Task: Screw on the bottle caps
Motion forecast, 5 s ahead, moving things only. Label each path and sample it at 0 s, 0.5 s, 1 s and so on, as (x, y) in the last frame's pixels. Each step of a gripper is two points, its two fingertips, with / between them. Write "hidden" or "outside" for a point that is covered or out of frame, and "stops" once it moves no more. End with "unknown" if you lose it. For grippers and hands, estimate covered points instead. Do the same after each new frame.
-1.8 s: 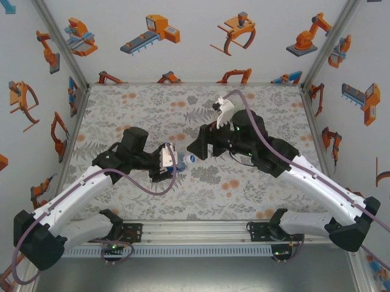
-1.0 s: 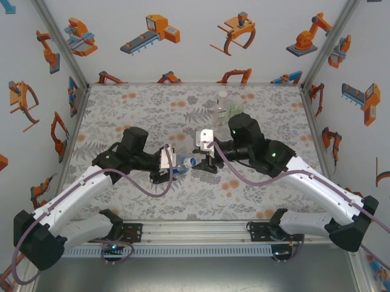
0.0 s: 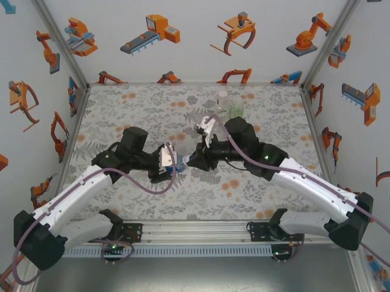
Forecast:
blue-labelled clear bottle with cap: (178, 164) (174, 161) (177, 153) (182, 156) (184, 157) (185, 158) (185, 161) (185, 163) (183, 162) (180, 160) (182, 159)
robot's left gripper: (179, 160)/(179, 174) (177, 157)/(178, 171) (181, 149)/(182, 163) (185, 150)/(187, 164) (188, 152)/(188, 166) (189, 154)/(188, 169) (190, 159)/(187, 174) (190, 160)/(187, 175) (187, 158)/(186, 173) (182, 158)/(183, 172) (186, 156)/(186, 170)
robot's right gripper: (185, 154)/(188, 148) (191, 143)/(195, 146) (196, 133)/(201, 136) (196, 132)/(203, 134) (194, 129)/(206, 131) (194, 136)/(203, 126) (193, 162)/(192, 146) (191, 162)/(190, 153) (191, 151)/(195, 144) (196, 144)/(201, 147) (197, 139)/(204, 144)

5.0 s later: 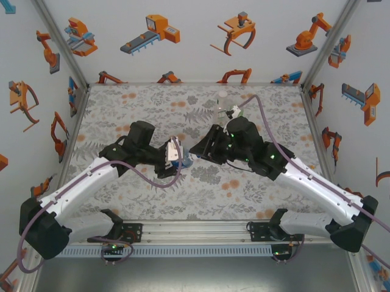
robot's right gripper: (197, 139)/(204, 144) (197, 134)/(208, 136) (195, 156)/(199, 142) (193, 162)/(192, 149) (191, 161)/(191, 152) (192, 144)/(198, 144) (193, 141)/(200, 144) (195, 135)/(206, 130) (194, 162)/(194, 146) (192, 164)/(191, 151) (190, 163)/(189, 154)

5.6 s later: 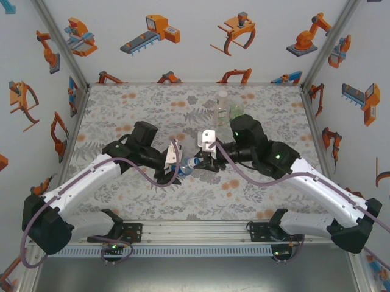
blue-labelled clear bottle with cap: (184, 167) (181, 162) (179, 160) (185, 159) (185, 162) (185, 163) (184, 165) (181, 163) (179, 162) (184, 162) (185, 163)
robot's left gripper: (188, 165)/(186, 179) (186, 159)/(186, 174) (184, 157)/(185, 171) (189, 156)/(188, 170) (190, 159)/(189, 174) (191, 161)/(188, 176) (190, 162)/(188, 177) (187, 161)/(186, 175) (183, 160)/(183, 174) (190, 159)/(188, 174) (191, 161)/(189, 175)
robot's right gripper: (189, 163)/(190, 154) (194, 144)/(199, 143) (196, 140)/(202, 143) (197, 131)/(210, 130) (191, 155)/(195, 138) (192, 164)/(192, 151) (190, 162)/(190, 153) (192, 147)/(197, 143) (196, 143)/(201, 147) (199, 131)/(211, 131) (191, 150)/(197, 135)

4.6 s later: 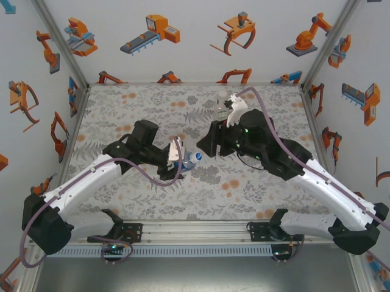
robot's right gripper: (200, 131)/(212, 128) (191, 156)/(194, 139) (192, 164)/(191, 151) (191, 164)/(190, 155) (192, 148)/(196, 145) (198, 143)/(202, 146) (196, 139)/(206, 136) (192, 156)/(195, 139) (194, 168)/(192, 154) (191, 166)/(189, 154) (189, 164)/(189, 154)

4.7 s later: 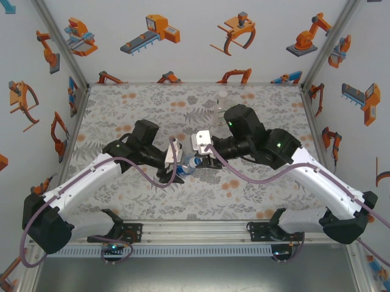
blue-labelled clear bottle with cap: (185, 166) (183, 165) (180, 163) (183, 164) (185, 165) (185, 167) (186, 169) (183, 162) (182, 153) (184, 162) (185, 154)
robot's left gripper: (191, 164)/(188, 179) (190, 164)/(187, 178) (185, 160)/(185, 174) (188, 156)/(187, 170) (192, 164)/(188, 178) (194, 172)/(188, 185) (193, 174)/(187, 187) (189, 160)/(187, 175) (184, 148)/(186, 163) (189, 159)/(187, 173) (192, 159)/(189, 175)
robot's right gripper: (190, 165)/(189, 155) (189, 158)/(190, 150) (194, 144)/(199, 146) (193, 139)/(201, 139) (194, 160)/(196, 145) (192, 173)/(190, 159) (191, 172)/(190, 162) (191, 150)/(196, 144) (199, 138)/(204, 141) (193, 145)/(201, 137) (187, 154)/(190, 143)

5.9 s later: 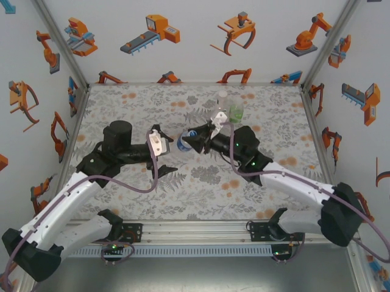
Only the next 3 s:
blue-labelled clear bottle with cap: (186, 141) (191, 132) (195, 122) (199, 114) stops
robot's left gripper: (176, 139)/(180, 165) (152, 135)/(168, 153) (148, 138)/(165, 154) (148, 135)/(166, 148) (128, 137)/(150, 143) (116, 143)/(137, 144) (117, 138)/(136, 139)
robot's right gripper: (185, 130)/(190, 123) (194, 96)/(200, 93) (193, 102)/(201, 97) (197, 94)/(214, 84) (235, 124)/(256, 118) (259, 140)/(280, 141) (263, 137)/(283, 139)

